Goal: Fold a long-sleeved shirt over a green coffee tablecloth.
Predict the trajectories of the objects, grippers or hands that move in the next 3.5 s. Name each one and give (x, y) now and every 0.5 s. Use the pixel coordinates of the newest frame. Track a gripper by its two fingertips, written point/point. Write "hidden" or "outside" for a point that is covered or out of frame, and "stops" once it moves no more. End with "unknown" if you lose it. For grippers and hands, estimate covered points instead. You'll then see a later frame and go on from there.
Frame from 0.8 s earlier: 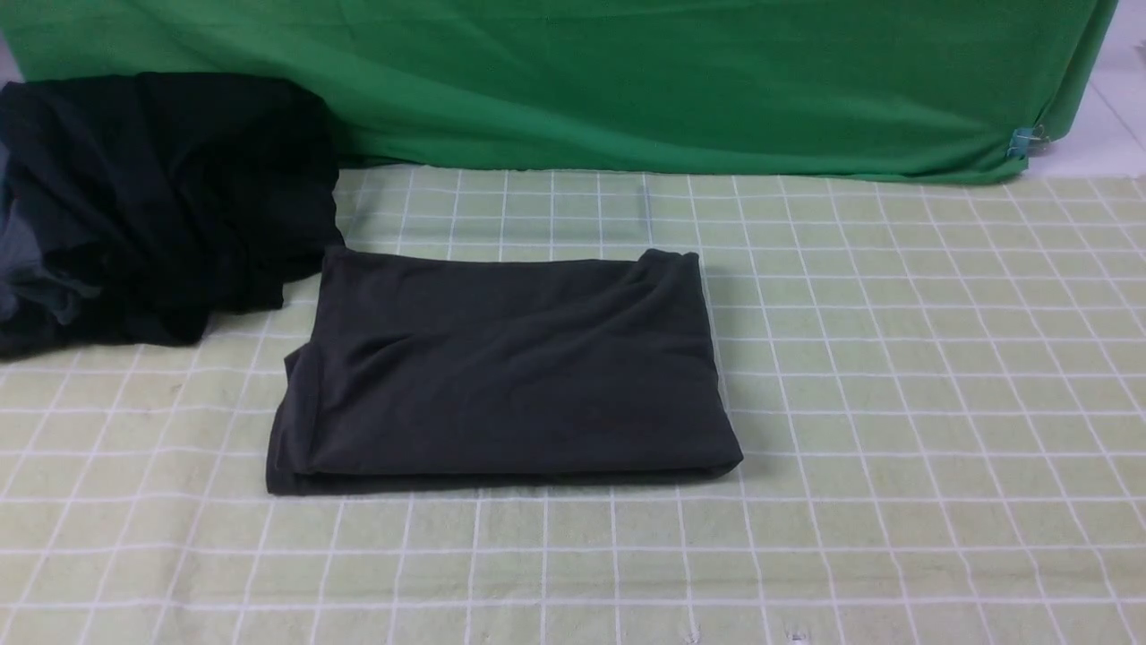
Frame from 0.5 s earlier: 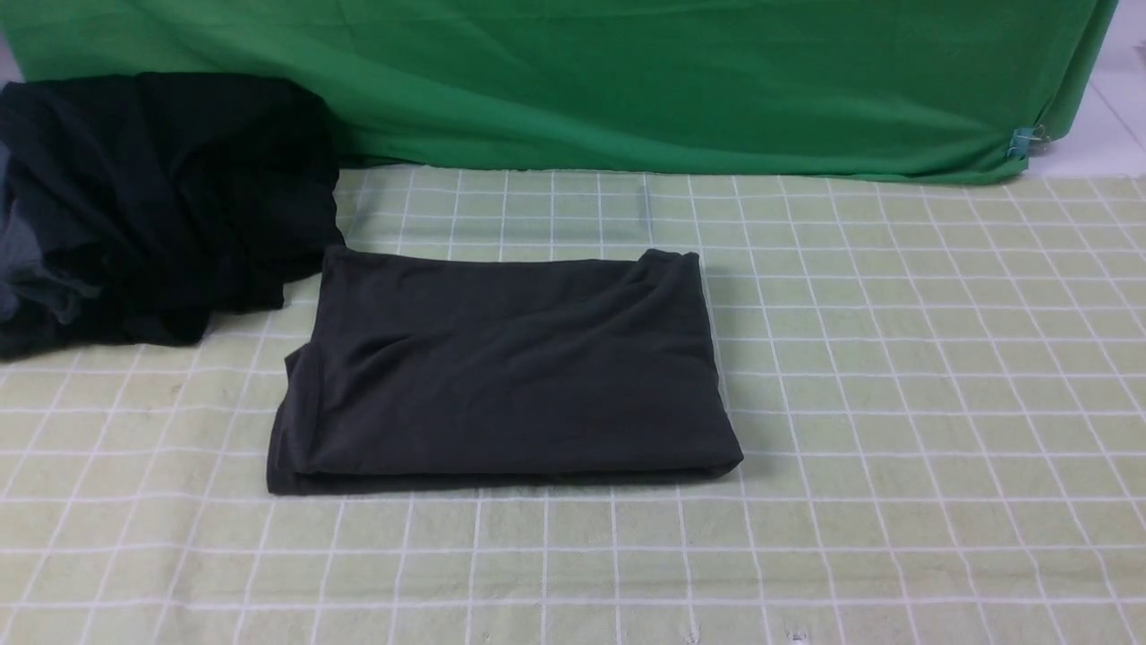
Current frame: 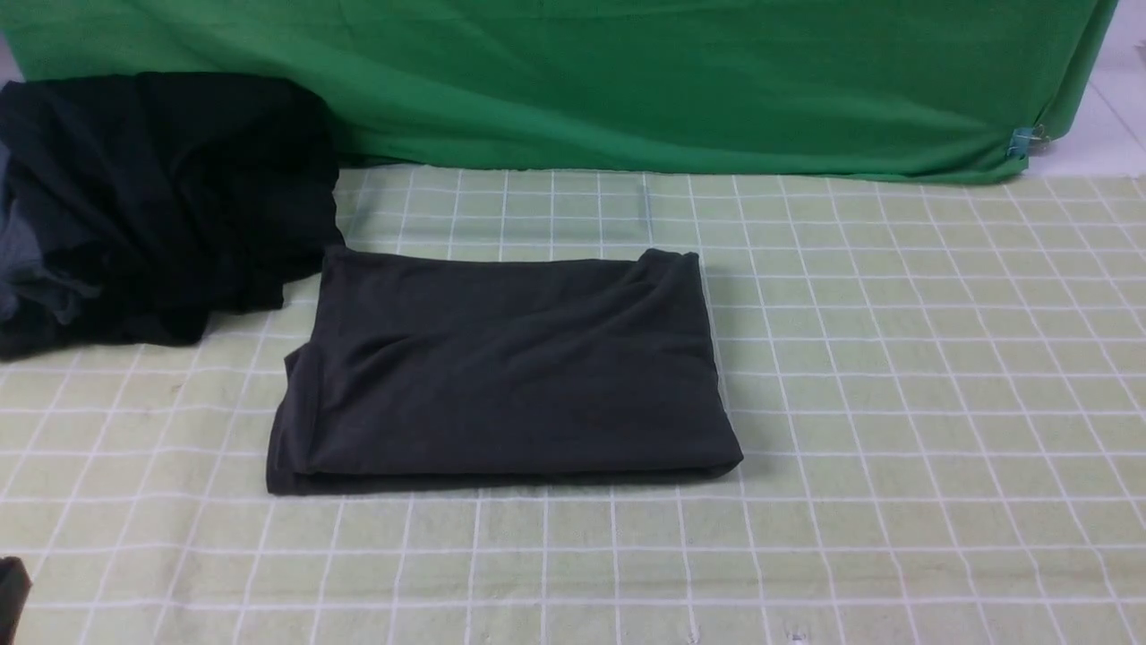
robot's left gripper: outside (9, 592)/(11, 593) stops

